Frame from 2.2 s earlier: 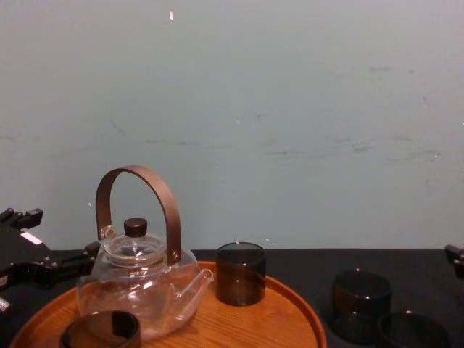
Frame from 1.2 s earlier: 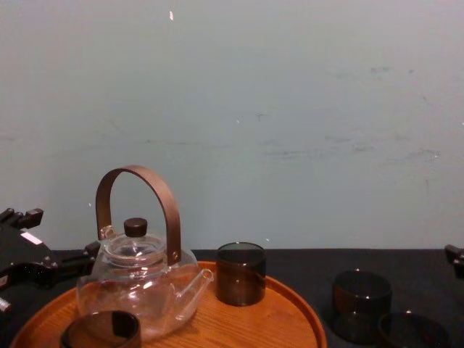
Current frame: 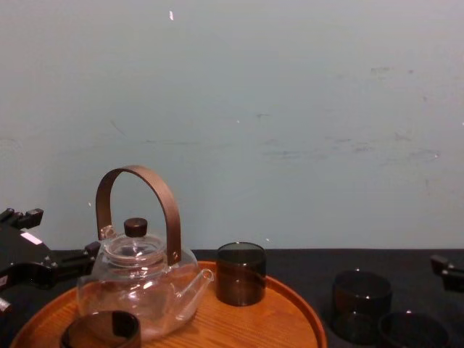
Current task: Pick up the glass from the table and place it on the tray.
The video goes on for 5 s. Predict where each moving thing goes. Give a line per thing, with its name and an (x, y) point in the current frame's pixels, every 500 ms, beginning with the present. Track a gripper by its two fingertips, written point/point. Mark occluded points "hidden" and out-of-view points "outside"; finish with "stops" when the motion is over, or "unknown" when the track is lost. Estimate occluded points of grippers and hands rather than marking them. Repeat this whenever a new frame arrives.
smoky glass cup: (413, 344) (413, 344) (413, 344) (413, 344) (413, 344) (413, 344) (413, 344) (412, 344) (411, 344) (409, 342) (396, 331)
right gripper: (434, 263)/(463, 235) (417, 282)/(463, 251) (411, 326)/(463, 286) (412, 340)/(461, 309) (407, 347)/(456, 324) (395, 347)/(446, 327) (381, 347)/(432, 324) (373, 347)/(423, 324) (374, 347)/(420, 325) (374, 347)/(418, 322) (361, 337)/(405, 305)

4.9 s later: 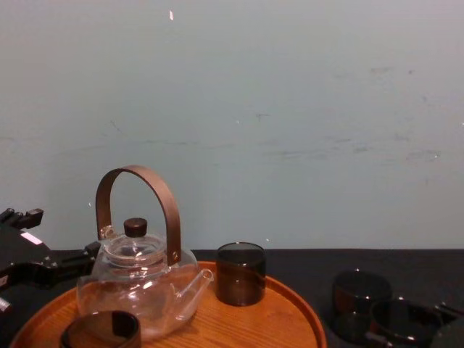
smoky glass cup: (403, 336) (366, 310) (291, 302) (252, 315) (230, 329) (217, 340) (212, 345) (212, 347) (213, 346) stops
right gripper: (369, 343)/(412, 312) (328, 311)/(378, 279) (257, 305)/(302, 270) (215, 321)/(262, 282) (192, 340)/(241, 300) (180, 347)/(228, 316) (175, 347)/(223, 325) (173, 347)/(224, 327) (181, 342)/(236, 309) (212, 330)/(265, 279) (291, 328)/(341, 283)

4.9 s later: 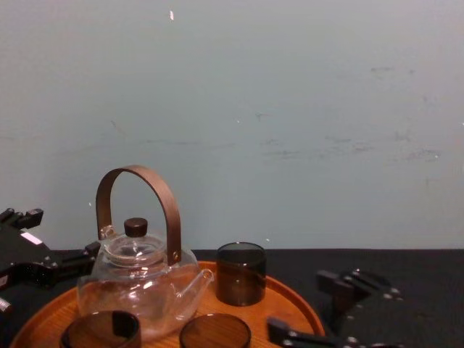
smoky glass cup: (361, 307) (361, 307) (361, 307) (361, 307) (361, 307) (361, 307) (360, 307) (358, 306) (355, 303) (344, 288) (333, 273)
right gripper: (270, 328)/(320, 281) (372, 328)/(423, 292) (402, 319)/(451, 292) (378, 312)/(426, 289) (358, 307)/(404, 285) (345, 302)/(390, 280) (332, 300)/(375, 278) (328, 301)/(369, 279) (327, 296)/(365, 276) (316, 282)/(355, 259) (305, 267)/(344, 241)

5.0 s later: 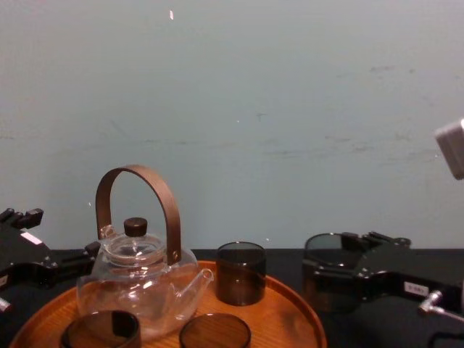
smoky glass cup: (333, 273) (314, 275) (294, 277) (281, 278) (292, 275) (310, 274) (326, 270) (312, 274) (296, 276) (283, 282) (278, 287)
right gripper: (305, 267)/(344, 241) (285, 269)/(324, 243) (265, 272)/(305, 245) (251, 274)/(291, 245) (263, 271)/(303, 242) (282, 268)/(322, 241) (298, 264)/(338, 239) (285, 268)/(324, 243) (267, 272)/(306, 246) (254, 278)/(293, 251) (250, 282)/(288, 255)

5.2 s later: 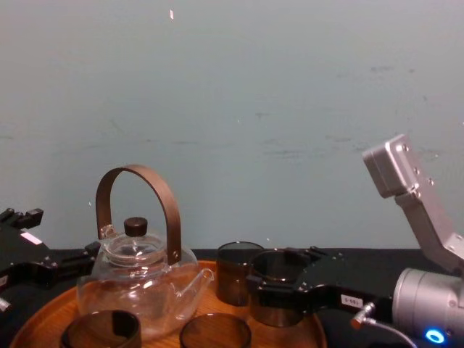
smoky glass cup: (277, 288) (277, 294) (277, 299) (277, 302) (277, 307) stops
right gripper: (249, 283)/(287, 256) (248, 289)/(286, 262) (247, 294)/(286, 268) (247, 295)/(286, 268) (248, 295)/(287, 267) (251, 284)/(292, 255) (266, 258)/(310, 227) (333, 250)/(380, 220) (392, 244)/(441, 214) (397, 245)/(446, 216) (401, 246)/(450, 217)

